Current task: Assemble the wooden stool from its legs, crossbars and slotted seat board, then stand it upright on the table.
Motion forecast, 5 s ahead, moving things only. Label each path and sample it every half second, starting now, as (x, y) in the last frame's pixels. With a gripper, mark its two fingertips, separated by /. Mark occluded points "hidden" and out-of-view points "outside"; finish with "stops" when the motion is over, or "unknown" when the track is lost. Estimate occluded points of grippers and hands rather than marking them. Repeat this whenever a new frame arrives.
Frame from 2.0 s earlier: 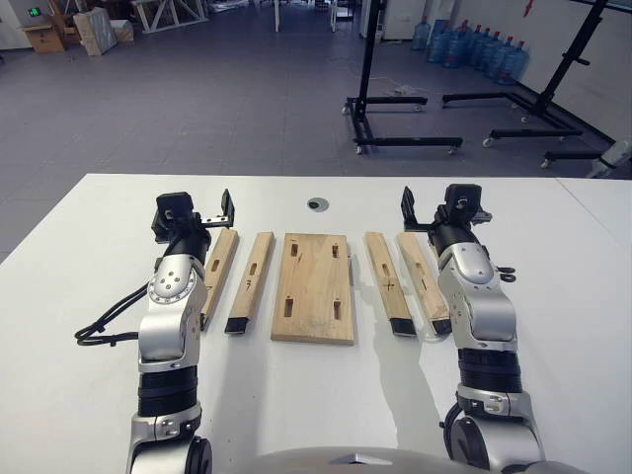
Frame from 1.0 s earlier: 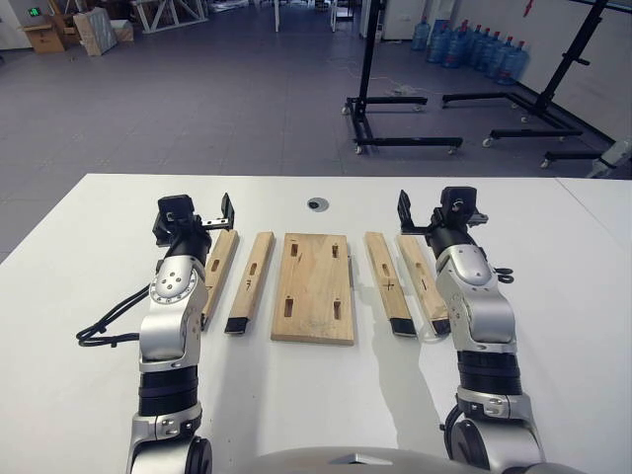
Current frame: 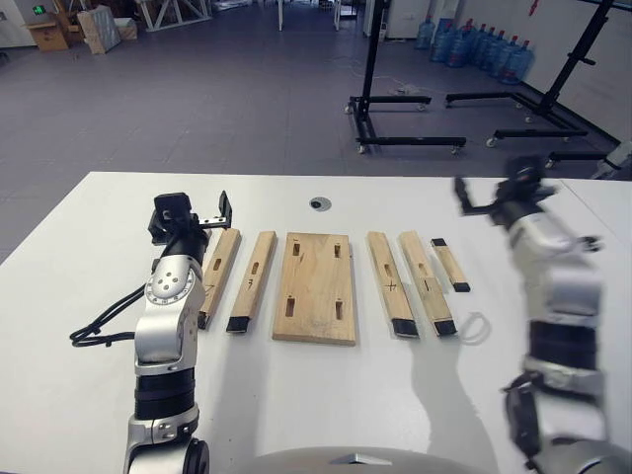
short wooden crossbar with black ends: (447, 264) (447, 264) (447, 264) (436, 260) (381, 242) (326, 223) (294, 216) (295, 219) (287, 221) (247, 223) (208, 225)
left gripper: (161, 199)/(223, 191) (152, 216)/(215, 207) (153, 215)/(216, 206) (162, 214)/(221, 204) (214, 201)/(254, 195) (265, 189)/(287, 185) (290, 174)/(302, 171) (286, 172)/(296, 169) (275, 179)/(285, 178) (227, 183)/(241, 182) (180, 186)/(198, 187)
right gripper: (457, 177)/(525, 170) (443, 249)/(501, 240) (433, 265)/(477, 259) (426, 265)/(450, 261) (376, 250)/(396, 243) (326, 236)/(341, 224) (295, 230)/(307, 217) (296, 232)/(308, 219) (298, 233)/(312, 218) (314, 231)/(334, 211) (330, 229)/(356, 203)

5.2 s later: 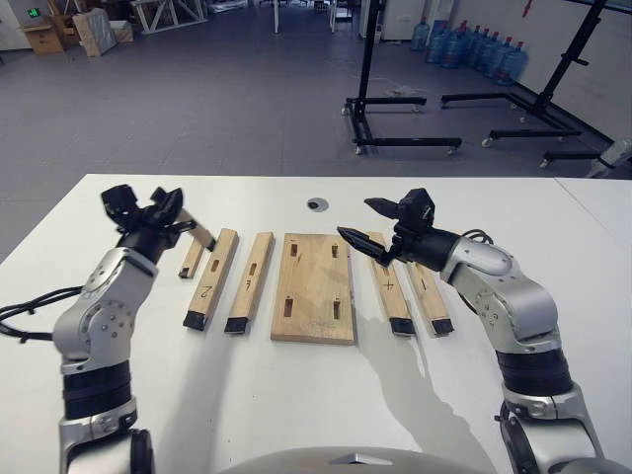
short wooden crossbar with black ends: (192, 226) (195, 233) (198, 239) (201, 246) stops
left gripper: (161, 188)/(181, 189) (170, 198)/(188, 199) (178, 209)/(195, 209) (187, 219)/(201, 219) (194, 222)/(208, 222) (200, 223)/(223, 233) (177, 187)/(215, 193) (146, 141)/(201, 140) (157, 143)/(210, 142) (160, 131)/(214, 128) (139, 186)/(200, 189)
right gripper: (337, 228)/(364, 200) (331, 235)/(360, 209) (326, 241)/(356, 218) (321, 248)/(352, 227) (320, 249)/(350, 228) (319, 249)/(350, 228) (317, 248)/(347, 228) (314, 248)/(345, 227) (316, 248)/(346, 227) (323, 247)/(354, 227) (343, 246)/(377, 230)

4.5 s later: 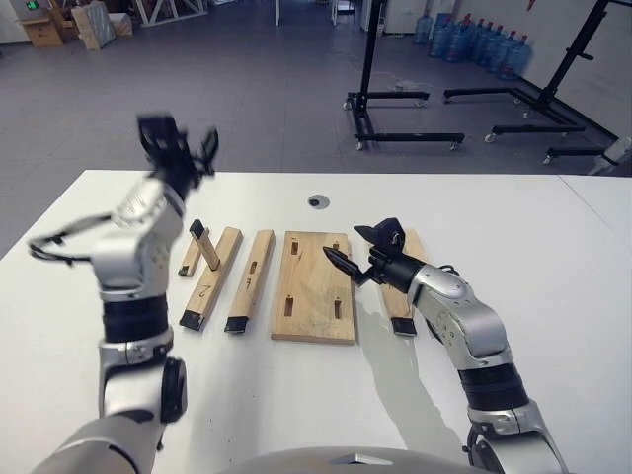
short wooden crossbar with black ends: (206, 247) (202, 247) (201, 247) (201, 247) (204, 246) (209, 245) (194, 159) (209, 102) (256, 103) (261, 113) (268, 123)
wooden leg marked 2: (212, 278) (212, 278) (212, 278) (212, 278) (213, 277) (215, 275) (237, 190) (278, 132) (323, 127) (327, 138) (332, 149)
left gripper: (160, 131)/(214, 128) (139, 186)/(200, 189) (149, 228)/(207, 232) (167, 266)/(220, 270) (184, 286)/(224, 291) (196, 283)/(221, 287) (216, 215)/(240, 220) (255, 171)/(275, 174) (299, 171)/(315, 172) (301, 181)/(317, 182) (299, 187)/(316, 187)
right gripper: (323, 247)/(354, 227) (343, 246)/(377, 230) (343, 248)/(377, 232) (338, 250)/(371, 233) (334, 252)/(367, 233) (333, 254)/(365, 235) (352, 192)/(374, 185) (355, 117)/(362, 137) (339, 61)/(331, 114) (328, 73)/(321, 105) (321, 86)/(316, 102)

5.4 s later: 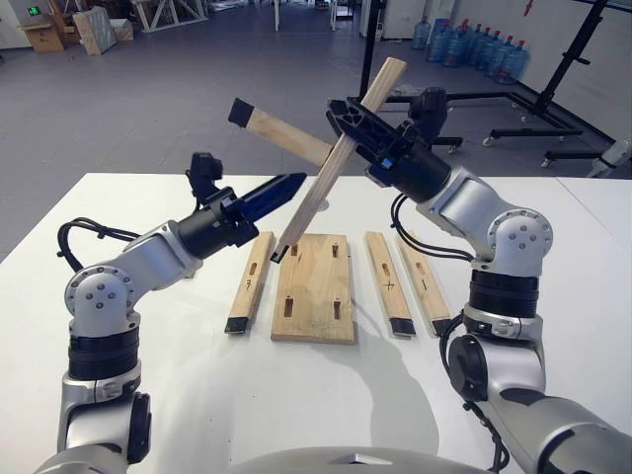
short wooden crossbar with black ends: (282, 134) (366, 138) (354, 174) (316, 200) (314, 211) (314, 216) (317, 216) stops
wooden leg marked 2: (339, 156) (402, 158) (390, 185) (355, 206) (354, 214) (355, 215) (356, 220) stops
slotted wooden seat board: (313, 287) (313, 287) (313, 287) (313, 287) (313, 289) (312, 297) (301, 299) stops
left gripper: (286, 177)/(306, 175) (264, 192)/(280, 190) (248, 218)/(276, 210) (253, 225)/(281, 218) (253, 230)/(283, 222) (255, 231)/(285, 223) (257, 231)/(287, 222) (259, 233)/(288, 225) (237, 199)/(272, 192) (180, 203)/(215, 183) (186, 212)/(221, 192)
right gripper: (330, 102)/(327, 113) (387, 123)/(404, 119) (367, 164)/(382, 154) (329, 205)/(337, 183) (328, 214)/(334, 193) (331, 214)/(334, 196) (333, 216)/(339, 202) (331, 264)/(340, 246) (399, 229)/(423, 210) (410, 286)/(455, 280) (414, 295)/(440, 291)

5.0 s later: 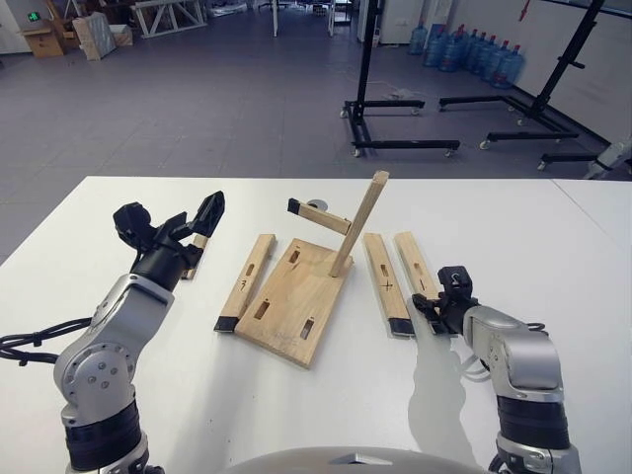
wooden leg marked 1: (424, 281) (387, 202) (351, 123) (307, 141) (300, 146) (296, 158) (294, 172) (260, 196) (170, 185) (180, 188) (183, 190)
left gripper: (186, 212)/(221, 192) (230, 171)/(249, 153) (275, 129)/(276, 113) (294, 143)/(305, 94) (309, 116)/(308, 78) (306, 122)/(305, 95) (299, 137)/(300, 120) (264, 166)/(275, 160) (172, 166)/(188, 160) (180, 168)/(196, 162) (183, 171)/(198, 165)
right gripper: (414, 295)/(440, 291) (398, 245)/(418, 237) (381, 196)/(396, 183) (346, 217)/(358, 199) (336, 218)/(349, 202) (335, 220)/(344, 204) (336, 222)/(340, 206) (378, 226)/(378, 201) (302, 317)/(316, 262) (282, 329)/(299, 272) (287, 333)/(293, 277)

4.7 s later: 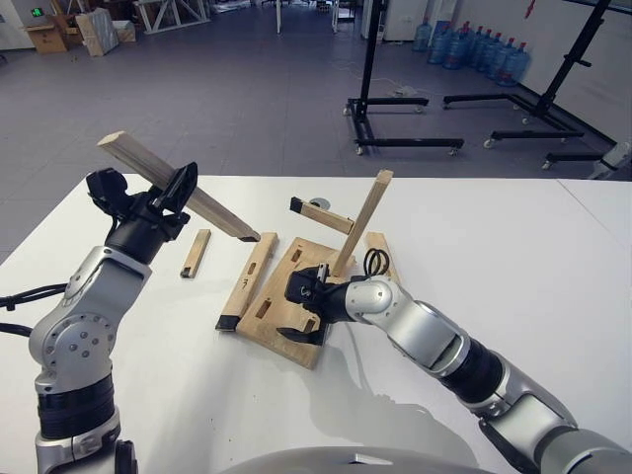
wooden leg marked 2: (359, 223) (360, 217) (358, 203) stops
wooden leg marked 1: (180, 188) (185, 192) (195, 197) (202, 197) (230, 204) (254, 210) (261, 213) (265, 215) (270, 217) stops
slotted wooden seat board: (297, 301) (307, 300) (341, 298) stops
left gripper: (180, 169)/(196, 163) (185, 172)/(200, 166) (195, 177)/(209, 172) (206, 178)/(220, 174) (234, 183)/(248, 184) (259, 188)/(271, 192) (267, 191)/(276, 196) (272, 194)/(280, 201) (278, 197)/(285, 206) (282, 198)/(289, 208) (284, 197)/(291, 208)
right gripper: (276, 329)/(293, 274) (293, 336)/(292, 278) (357, 332)/(335, 280) (345, 303)/(334, 250) (349, 294)/(346, 241) (351, 287)/(356, 233) (346, 288)/(351, 236) (342, 291)/(346, 238) (337, 294)/(342, 241) (335, 296)/(338, 243) (333, 298)/(336, 245)

